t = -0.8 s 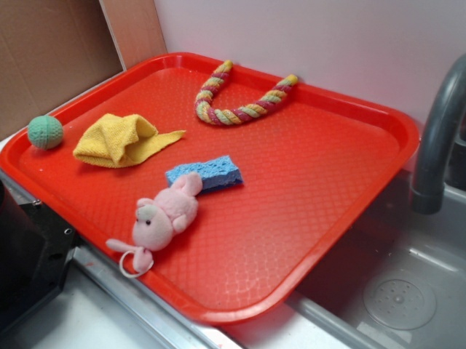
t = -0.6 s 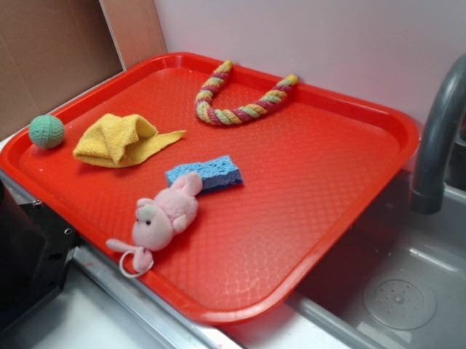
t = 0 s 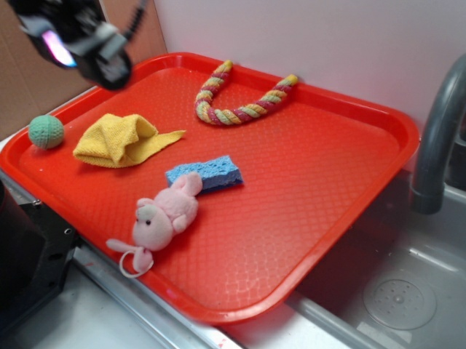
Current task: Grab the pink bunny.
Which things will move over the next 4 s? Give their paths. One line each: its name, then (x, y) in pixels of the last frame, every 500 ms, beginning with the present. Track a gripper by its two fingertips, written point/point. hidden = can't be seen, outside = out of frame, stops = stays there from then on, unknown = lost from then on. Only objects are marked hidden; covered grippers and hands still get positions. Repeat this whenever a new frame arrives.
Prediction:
pink plush bunny: (162, 220) (162, 220) (162, 220) (162, 220) (162, 220) (162, 220) (167, 211) (167, 186) (132, 80)
black robot gripper: (67, 66)/(114, 87) (132, 141)/(179, 164) (135, 164)/(175, 189) (136, 184)/(171, 212) (130, 190)/(169, 227) (123, 197)/(167, 243) (134, 199)/(178, 243) (143, 183)/(185, 223) (110, 77)/(153, 113)

